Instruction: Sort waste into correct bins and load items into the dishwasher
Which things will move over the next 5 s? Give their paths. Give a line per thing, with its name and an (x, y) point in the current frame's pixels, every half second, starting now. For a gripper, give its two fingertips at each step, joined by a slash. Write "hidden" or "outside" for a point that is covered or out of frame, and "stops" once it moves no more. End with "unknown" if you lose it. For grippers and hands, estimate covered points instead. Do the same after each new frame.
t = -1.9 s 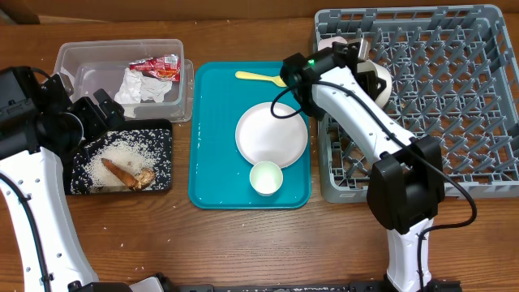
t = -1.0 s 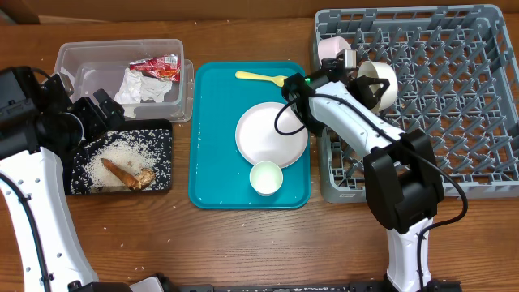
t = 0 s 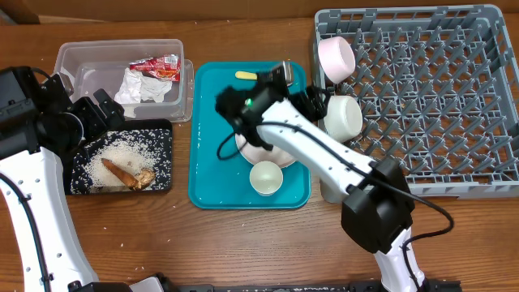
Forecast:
pale pink plate: (272, 135) (272, 135) (272, 135) (272, 135) (266, 136) (255, 139) (249, 139) (248, 136) (248, 133) (247, 113) (367, 27)
robot's right gripper: (302, 104)/(328, 94) (245, 131)/(281, 123) (237, 130)/(261, 124) (245, 137)/(249, 136) (243, 145)/(244, 145) (229, 161)/(232, 160) (283, 104)/(306, 104) (277, 125)/(293, 124) (283, 131)/(283, 131) (285, 105)/(285, 105) (438, 33)/(438, 33)

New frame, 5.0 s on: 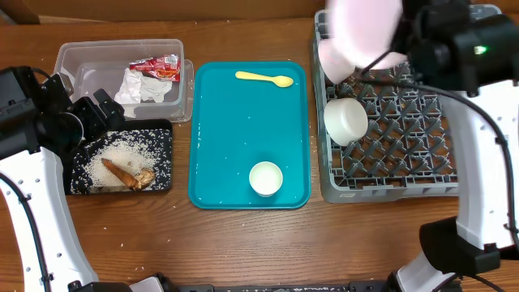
pale pink plate: (367, 27) (434, 27) (408, 49) (389, 65) stops
small white cup: (266, 178) (266, 178) (266, 178) (266, 178) (266, 178) (266, 178) (266, 178) (266, 178) (269, 178) (273, 168) (267, 128)
robot's left gripper: (88, 136)/(122, 109) (88, 136)/(122, 109) (88, 136)/(122, 109) (88, 136)/(122, 109) (88, 136)/(122, 109) (88, 128)/(120, 100) (211, 116)/(238, 118) (260, 160)/(273, 168) (256, 166)/(259, 168) (258, 168)/(259, 168) (248, 118)/(248, 118)
robot's right gripper: (438, 33)/(438, 33) (455, 63)/(455, 63) (430, 81)/(430, 81) (400, 77)/(424, 88) (383, 72)/(423, 87) (371, 104)/(422, 110) (384, 118)/(438, 123) (381, 119)/(436, 124) (373, 114)/(426, 119) (372, 113)/(424, 118) (321, 96)/(357, 96)

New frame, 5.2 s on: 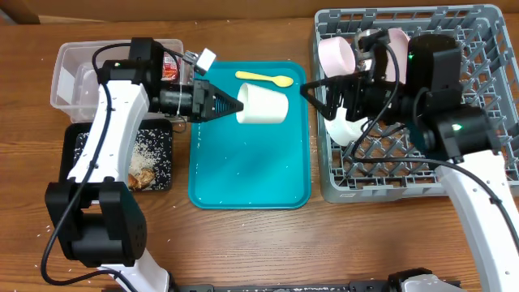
small white cup: (262, 104) (265, 96) (268, 96) (271, 97) (272, 99) (267, 99) (264, 100) (265, 104) (316, 89) (370, 132) (358, 161)
robot's left gripper: (243, 106)/(243, 106) (247, 98)/(247, 98) (249, 102)/(249, 102) (256, 107)/(256, 107) (255, 107)/(255, 107) (253, 105)/(253, 105) (253, 106)/(253, 105) (255, 109)/(255, 105) (255, 111)/(255, 107) (231, 117)/(241, 117) (216, 114)/(229, 115)
robot's right gripper: (300, 91)/(327, 84) (280, 110)/(293, 89) (275, 104)/(287, 85) (290, 95)/(303, 77) (277, 105)/(284, 89) (278, 107)/(282, 91) (276, 106)/(281, 90) (283, 106)/(286, 90) (329, 92)/(338, 89) (374, 127)/(399, 132) (355, 150)/(380, 153)

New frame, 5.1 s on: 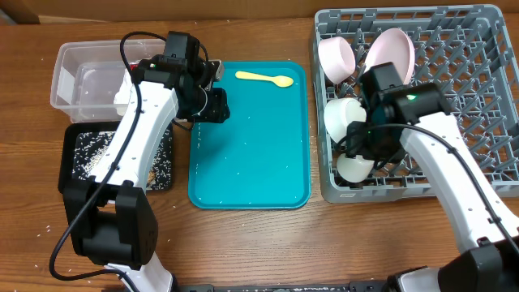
yellow plastic spoon: (264, 79) (264, 79) (264, 79) (264, 79) (264, 79) (264, 79) (264, 79) (262, 83) (260, 94) (258, 116) (260, 118)
robot's left gripper: (215, 114)/(228, 114) (211, 114)/(230, 114) (206, 113)/(232, 113) (204, 92)/(232, 95) (224, 69)/(248, 77) (251, 75)/(274, 82) (253, 66)/(277, 73) (253, 72)/(277, 78) (249, 91)/(272, 96) (242, 136)/(266, 140) (233, 128)/(256, 128)
robot's right gripper: (350, 152)/(375, 155) (344, 154)/(377, 157) (329, 121)/(363, 124) (275, 89)/(308, 91) (279, 85)/(313, 88) (302, 88)/(342, 92) (303, 91)/(343, 95) (304, 93)/(343, 97) (304, 93)/(343, 97) (303, 92)/(343, 96) (290, 78)/(330, 82)

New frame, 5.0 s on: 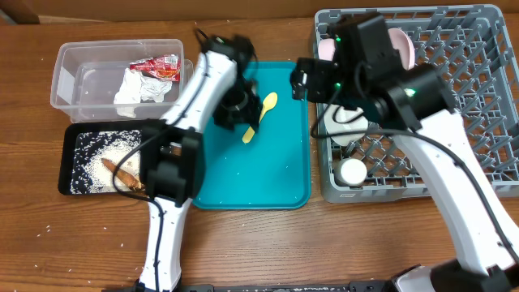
yellow plastic spoon: (260, 118) (260, 118) (260, 118) (260, 118) (260, 117) (261, 116) (274, 112) (321, 125) (372, 147) (409, 158) (423, 153)
robot's left gripper: (233, 128)/(256, 128) (151, 73)/(181, 66) (134, 75)/(176, 64) stops
robot's right gripper: (290, 78)/(330, 82) (263, 83)/(288, 89) (249, 103)/(269, 109) (255, 111)/(270, 116) (259, 111)/(266, 114) (262, 115)/(262, 115) (275, 105)/(275, 105) (418, 78)/(418, 78) (412, 135)/(412, 135) (408, 129)/(414, 148) (409, 114)/(452, 148)

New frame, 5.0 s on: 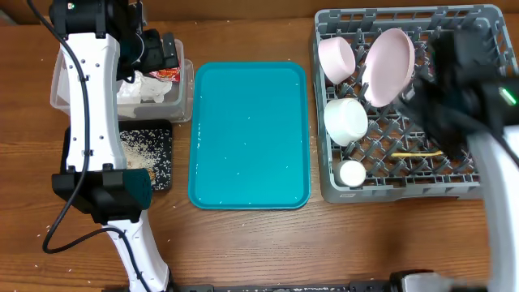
robot's left gripper: (134, 75)/(176, 64) (134, 75)/(176, 64) (134, 75)/(176, 64) (134, 75)/(176, 64) (134, 75)/(176, 64) (134, 75)/(176, 64) (134, 75)/(176, 64) (134, 75)/(176, 64) (138, 68)/(183, 59) (160, 77)/(213, 78) (152, 154)/(202, 156)
robot's right gripper: (406, 110)/(447, 143) (457, 167)/(507, 199) (480, 168)/outside (410, 155)/(445, 163) (385, 159)/(427, 160) (383, 161)/(422, 163) stops

